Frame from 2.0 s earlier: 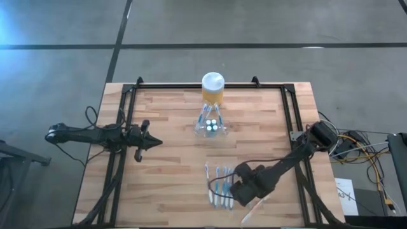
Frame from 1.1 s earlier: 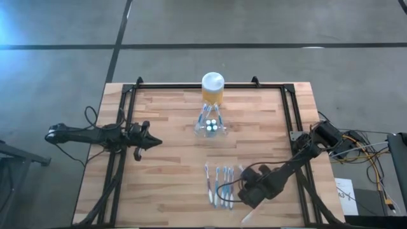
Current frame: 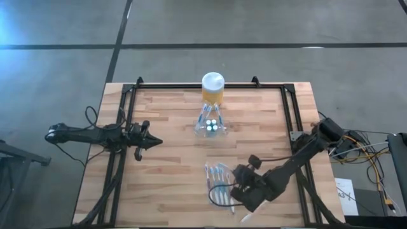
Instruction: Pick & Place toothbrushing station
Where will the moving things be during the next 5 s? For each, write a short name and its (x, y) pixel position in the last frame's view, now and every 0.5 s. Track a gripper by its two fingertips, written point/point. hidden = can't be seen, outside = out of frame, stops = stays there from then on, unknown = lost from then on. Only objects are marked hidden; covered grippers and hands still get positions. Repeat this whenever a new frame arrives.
pale wrapped toothbrush: (238, 175) (224, 157) (223, 134) (222, 121) (220, 120) stops
robot's left gripper: (163, 143)/(163, 143) (163, 143)/(163, 144) (163, 143)/(163, 144) (163, 139)/(163, 140) (163, 136)/(163, 136) (163, 134)/(163, 134) (163, 134)/(163, 134) (163, 138)/(163, 138) (161, 145)/(161, 146) (159, 155)/(159, 155) (167, 172)/(167, 172)
robot's right gripper: (233, 174)/(234, 173) (217, 167)/(217, 167) (223, 126)/(223, 126) (219, 117)/(219, 116) (218, 119)/(218, 118) (219, 120)/(219, 119) (218, 123)/(220, 119) (224, 122)/(227, 116) (235, 130)/(237, 127) (246, 150)/(246, 149) (247, 174)/(247, 173)

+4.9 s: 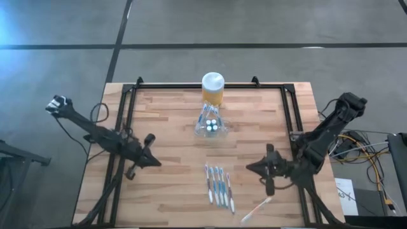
orange and white toothbrush: (256, 210) (256, 210) (256, 210) (256, 210) hidden (250, 195) (250, 195) (250, 195) hidden hidden hidden
robot's left gripper: (163, 167)/(163, 167) (179, 178)/(179, 178) (181, 182)/(180, 183) (179, 181)/(179, 182) (178, 177)/(177, 177) stops
robot's right gripper: (247, 167)/(247, 167) (261, 197)/(261, 197) (268, 215)/(268, 215) (264, 214)/(264, 214) (256, 188)/(256, 188) (257, 182)/(257, 182) (268, 205)/(268, 204) (253, 201)/(259, 196) (245, 191)/(255, 184) (245, 194)/(253, 188) (248, 186)/(248, 185)

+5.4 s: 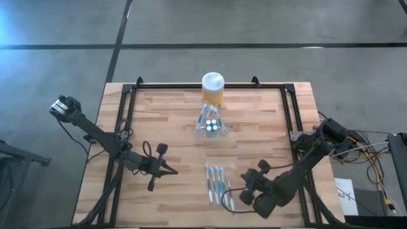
orange and white toothbrush: hidden (226, 167) (223, 166) (221, 165) (217, 166) (214, 167) (212, 162) (200, 141) (197, 120) (202, 121) (204, 120)
robot's left gripper: (178, 173)/(177, 174) (181, 161)/(181, 162) (195, 156)/(195, 166) (213, 152)/(213, 165) (215, 153)/(215, 165) (215, 156)/(214, 167) (215, 160)/(214, 161) (201, 136)/(201, 137) (198, 116)/(198, 116) (201, 117)/(201, 118) (200, 118)/(202, 121)
robot's right gripper: (241, 176)/(241, 176) (229, 170)/(229, 170) (222, 163)/(222, 163) (221, 161)/(221, 161) (218, 162)/(218, 162) (213, 164)/(213, 164) (214, 164)/(214, 164) (215, 167)/(215, 161) (221, 176)/(222, 170) (223, 173)/(223, 173) (223, 174)/(223, 173)

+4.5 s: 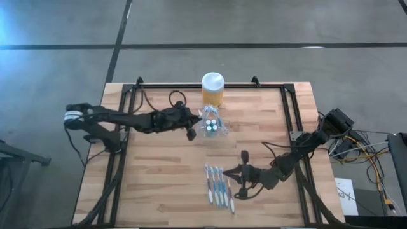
purple and white toothbrush: (230, 193) (230, 193) (230, 193) (230, 193) (230, 193) (230, 193) (230, 193) (238, 188) (241, 175) (241, 164) (253, 149)
robot's left gripper: (201, 116)/(201, 117) (200, 118)/(202, 120) (187, 113)/(190, 123) (164, 145)/(163, 146) (161, 151)/(161, 151) (161, 152)/(161, 152) (161, 154)/(161, 154) (161, 154)/(161, 154) (161, 152)/(161, 152) (161, 149)/(161, 149) (162, 147)/(162, 147)
robot's right gripper: (223, 173)/(223, 173) (223, 174)/(223, 173) (223, 174)/(223, 173) (229, 173)/(229, 173) (235, 189)/(235, 188) (227, 189)/(233, 184) (228, 191)/(233, 185) (232, 187)/(232, 187) (231, 173)/(231, 173) (237, 163)/(237, 163) (254, 146)/(254, 146)

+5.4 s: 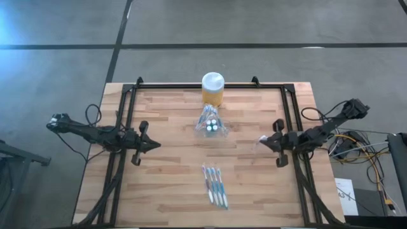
purple and white toothbrush: (258, 144) (259, 136) (241, 123) (224, 116) (219, 118) stops
robot's right gripper: (260, 141)/(260, 141) (263, 134)/(263, 134) (244, 117)/(244, 117) (222, 109)/(222, 109) (221, 112)/(221, 112) (222, 116)/(222, 116) (222, 117)/(226, 113) (243, 137)/(245, 133) (247, 170)/(247, 169) (235, 183)/(235, 182) (223, 184)/(227, 178)

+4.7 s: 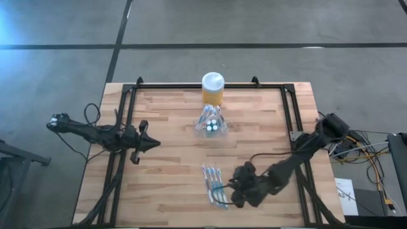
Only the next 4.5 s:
teal and white toothbrush: (222, 188) (222, 188) (222, 188) (222, 188) hidden (240, 178) (236, 176) (229, 172) (220, 167) (211, 163)
robot's left gripper: (162, 145)/(161, 146) (162, 145)/(162, 146) (162, 145)/(162, 147) (162, 146)/(162, 147) (162, 146)/(162, 147) (162, 145)/(162, 147) (162, 149)/(161, 150) (177, 155)/(174, 162) (201, 155)/(197, 170) (211, 150)/(209, 165)
robot's right gripper: (228, 185)/(229, 182) (222, 182)/(227, 175) (221, 182)/(225, 175) (217, 183)/(222, 176) (222, 181)/(225, 176) (234, 176)/(234, 176) (232, 171)/(232, 171) (219, 160)/(219, 160) (207, 156)/(207, 156) (206, 157)/(206, 157)

